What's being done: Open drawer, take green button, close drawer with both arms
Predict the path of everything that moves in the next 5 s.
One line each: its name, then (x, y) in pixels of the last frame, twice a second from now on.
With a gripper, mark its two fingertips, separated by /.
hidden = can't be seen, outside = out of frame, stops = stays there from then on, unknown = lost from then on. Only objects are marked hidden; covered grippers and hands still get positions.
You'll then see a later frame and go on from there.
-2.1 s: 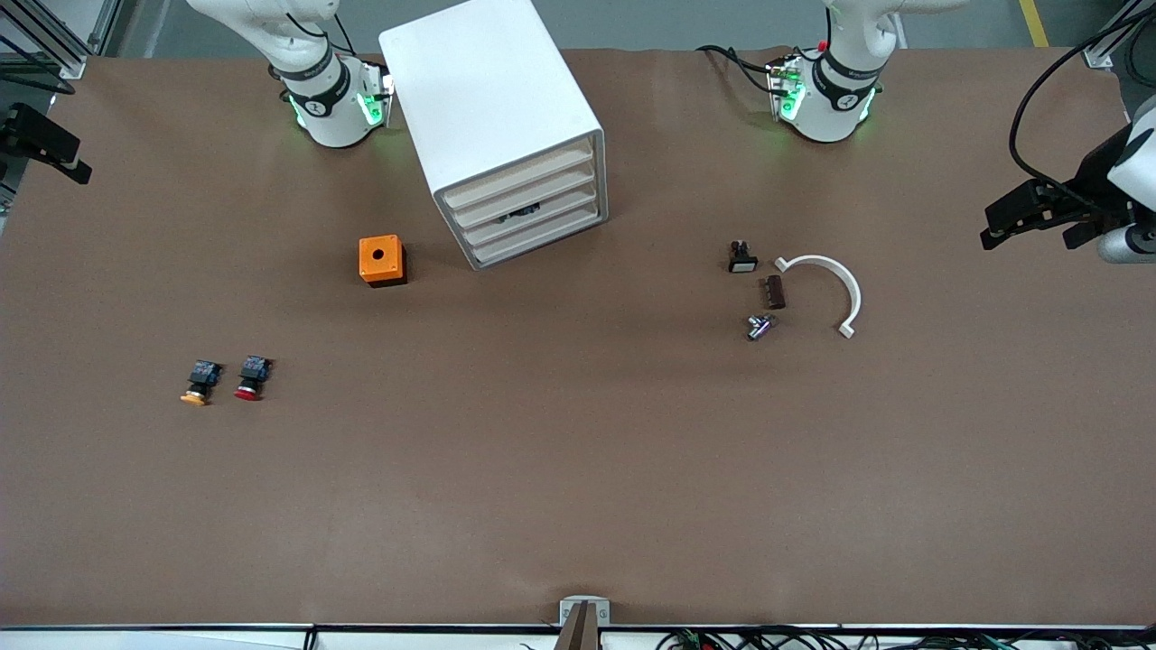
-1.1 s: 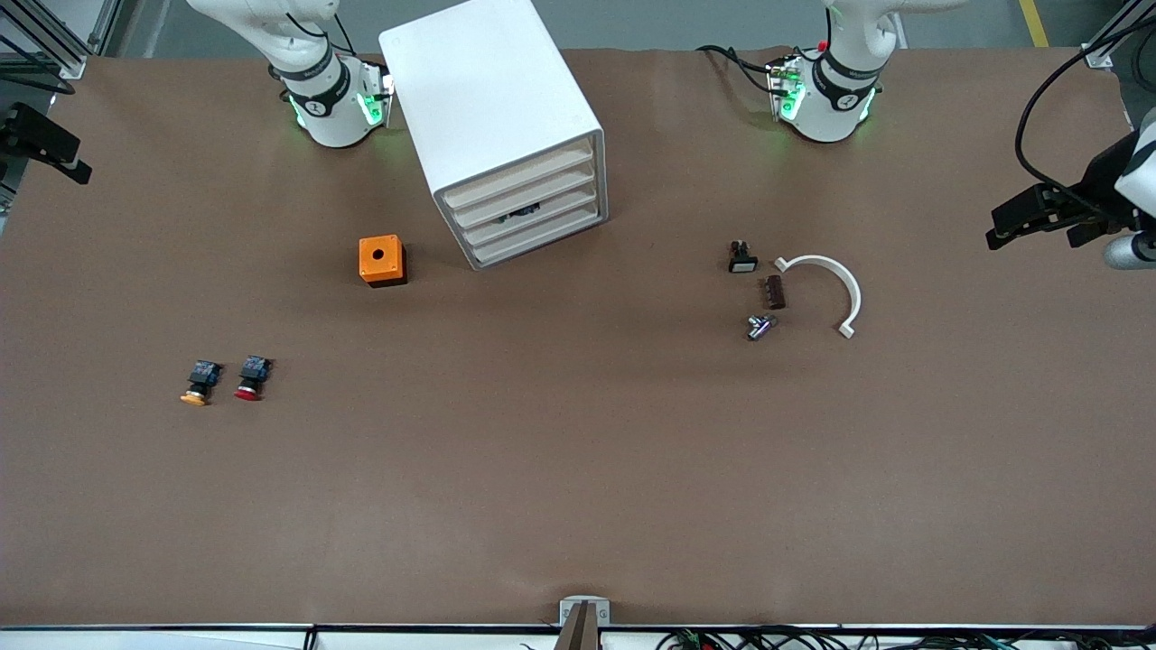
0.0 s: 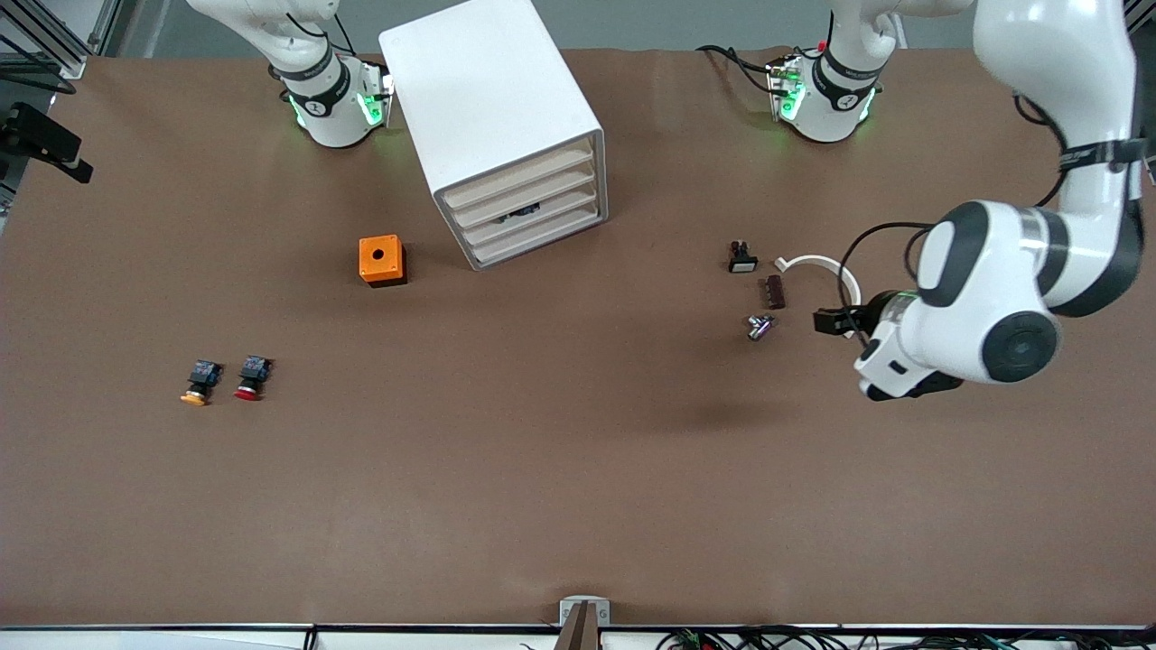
robot's left gripper: (825, 314)/(881, 305) (742, 309)/(790, 281) (671, 301)/(706, 259) (628, 291)/(650, 245) (613, 280)/(620, 238) (598, 264)/(599, 227) (584, 243)/(585, 223) (577, 236)/(577, 217) (567, 215)/(565, 197) (563, 190)/(563, 182) (566, 191)/(566, 189)
robot's right gripper: (7, 173)/(87, 176) (7, 173)/(87, 176) (7, 173)/(87, 176) (7, 173)/(87, 176) (7, 172)/(87, 176) (1, 172)/(82, 176) (38, 207)/(112, 210) (64, 264)/(134, 268) (60, 266)/(131, 270) (63, 266)/(133, 273) (85, 263)/(152, 278)

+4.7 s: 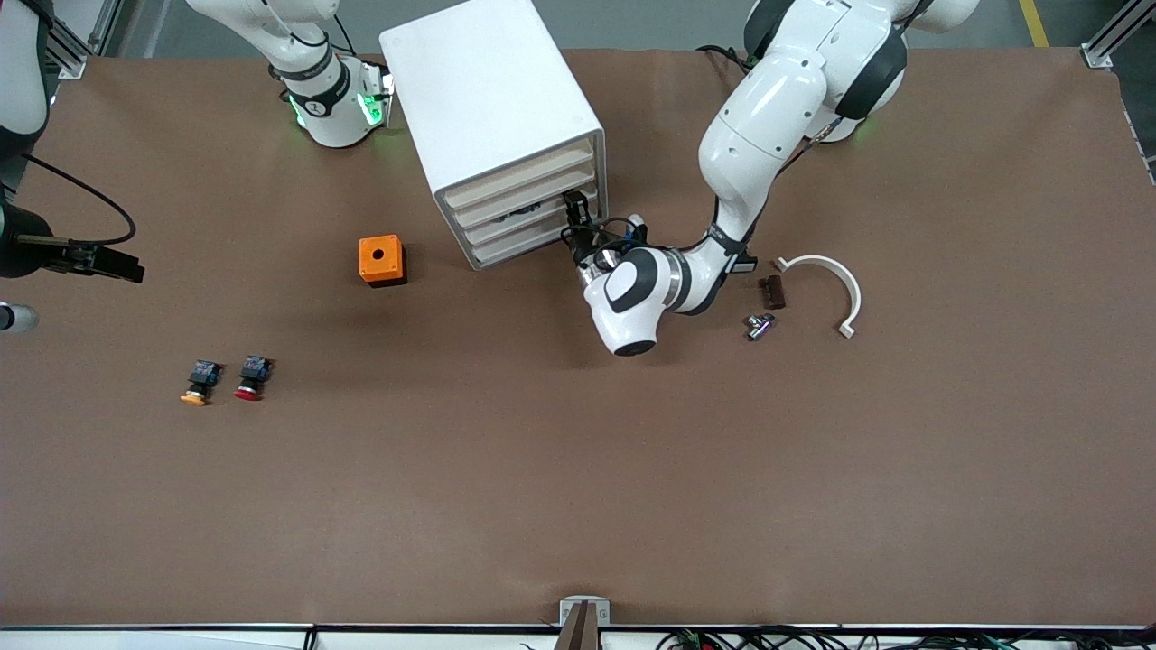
white drawer: (509, 164) (511, 170) (524, 200) (542, 240) stops
green push button: (518, 209) (520, 213) (531, 242) (549, 283) stops
robot's left gripper: (564, 189)/(564, 186) (568, 195)/(567, 193) (578, 229)/(577, 226) (594, 270)/(593, 267) (596, 284)/(596, 265) (602, 300)/(610, 264) (630, 311)/(650, 270) (659, 331)/(691, 293) (664, 391)/(690, 348) (659, 417)/(685, 375) (666, 422)/(697, 382)
robot's right gripper: (68, 265)/(137, 275) (94, 263)/(162, 278) (131, 259)/(195, 282) (194, 248)/(251, 281) (248, 245)/(299, 283) (311, 243)/(356, 284) (380, 242)/(418, 286) (455, 250)/(483, 296) (501, 258)/(524, 304) (524, 266)/(543, 311) (543, 262)/(564, 305)

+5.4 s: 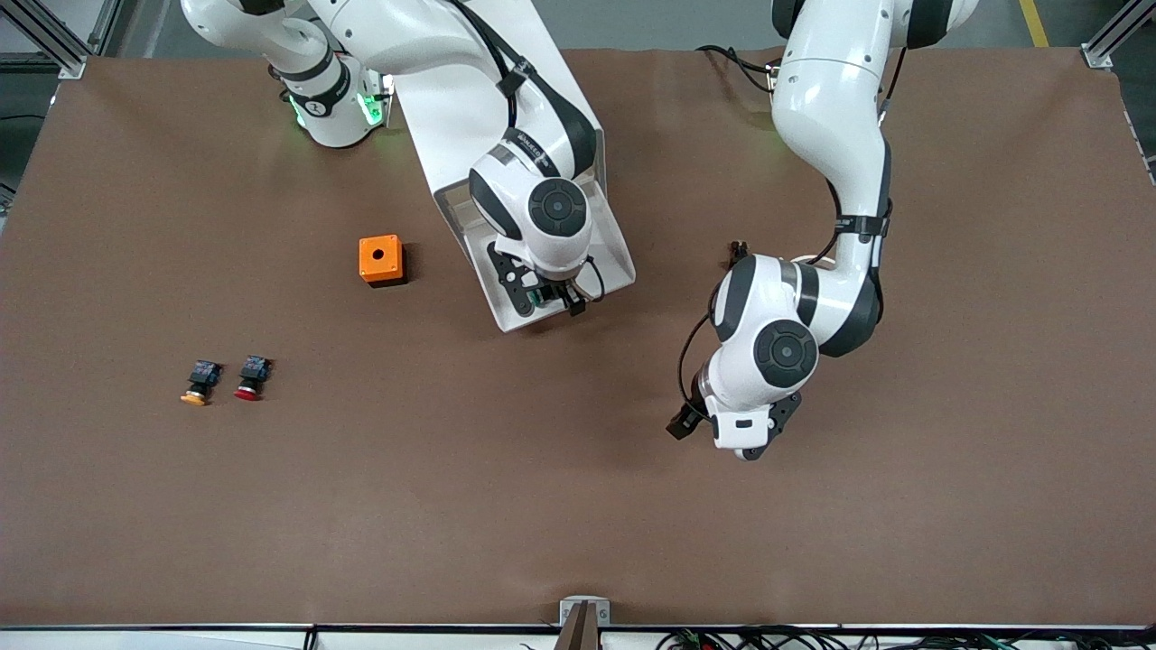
green push button: (551, 289) (551, 289) (551, 289) (551, 293) (496, 317) (400, 339) (300, 360) (254, 375) (265, 377) (282, 379) (290, 379)
robot's left gripper: (676, 423)/(708, 384) (671, 419)/(704, 381) (671, 419)/(704, 381) (671, 419)/(704, 381) (669, 417)/(702, 379) (635, 393)/(674, 361) (599, 370)/(639, 343) (571, 347)/(612, 324) (563, 343)/(605, 321) (560, 340)/(602, 318) (540, 319)/(583, 299)
robot's right gripper: (546, 260)/(568, 302) (548, 260)/(569, 300) (554, 267)/(569, 295) (561, 277)/(571, 296) (512, 291)/(527, 310) (365, 297)/(388, 313) (230, 308)/(255, 317) (259, 346)/(282, 351) (264, 357)/(286, 362) (279, 361)/(299, 366) (287, 362)/(307, 366)

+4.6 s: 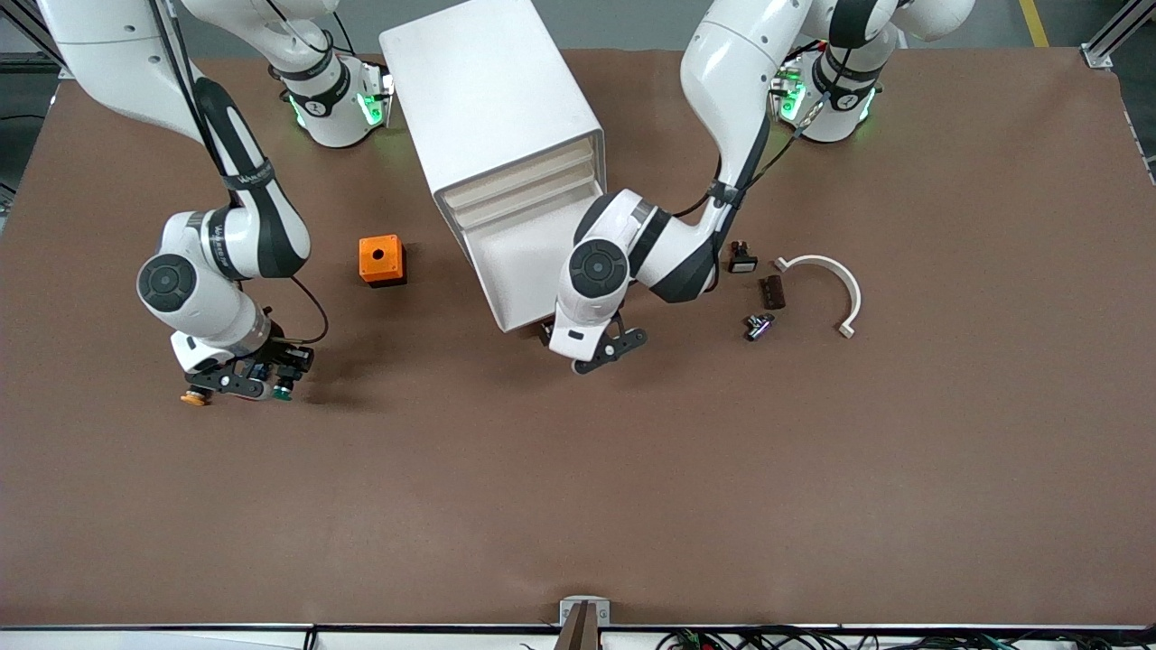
white drawer: (544, 246) (540, 235) (529, 210) (520, 187) (512, 172) stops
robot's left gripper: (556, 336)/(599, 315) (538, 315)/(580, 296) (518, 290)/(562, 274) (504, 269)/(548, 254) (493, 254)/(536, 239) (483, 245)/(526, 228) (484, 245)/(526, 229) (492, 263)/(536, 246) (529, 315)/(571, 293) (570, 357)/(609, 329) (609, 388)/(647, 356)
robot's right gripper: (282, 362)/(302, 367) (287, 361)/(307, 366) (291, 363)/(311, 367) (292, 362)/(311, 367) (260, 356)/(303, 365) (168, 333)/(230, 342) (79, 291)/(151, 293) (22, 271)/(98, 275) (4, 253)/(84, 256) (27, 211)/(104, 213) (26, 192)/(104, 194)

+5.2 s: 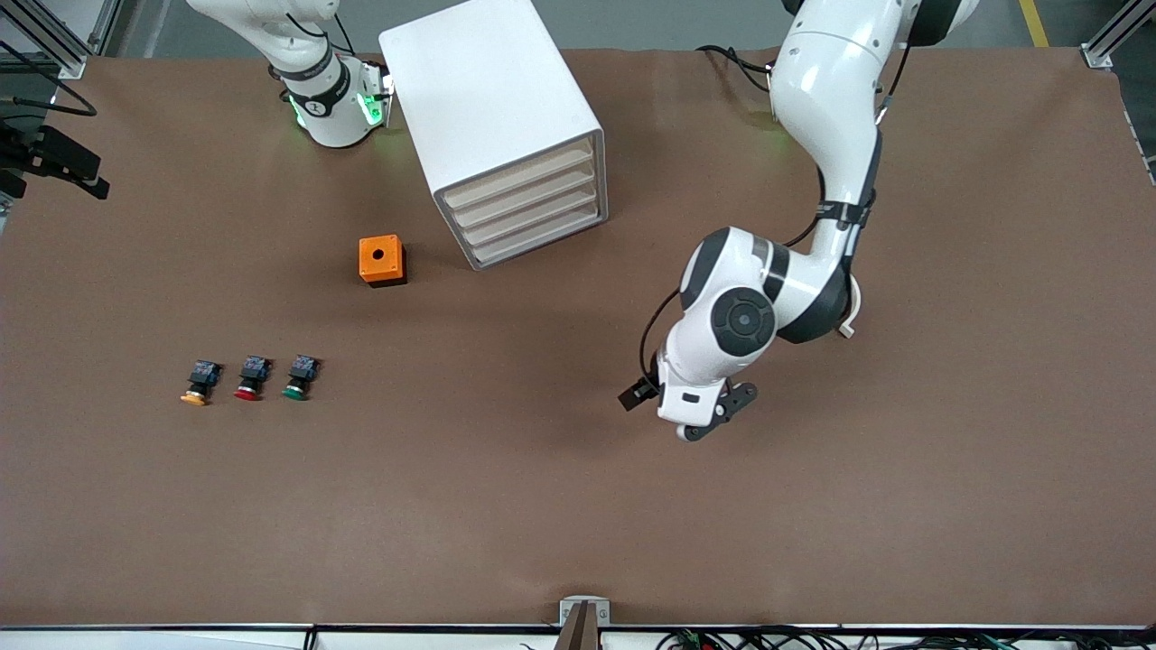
robot's left gripper: (633, 399)/(675, 370) (716, 386)/(767, 365) (829, 329)/(888, 321) (919, 262)/(980, 262) (968, 256)/(1032, 260) (954, 272)/(1020, 278) (954, 287)/(1021, 293) (956, 284)/(1027, 288) (989, 267)/(1065, 269) (990, 259)/(1064, 259) (994, 260)/(1068, 259)
robot's right gripper: (26, 191)/(104, 192) (33, 182)/(107, 190) (25, 190)/(99, 193) (10, 187)/(87, 190) stops

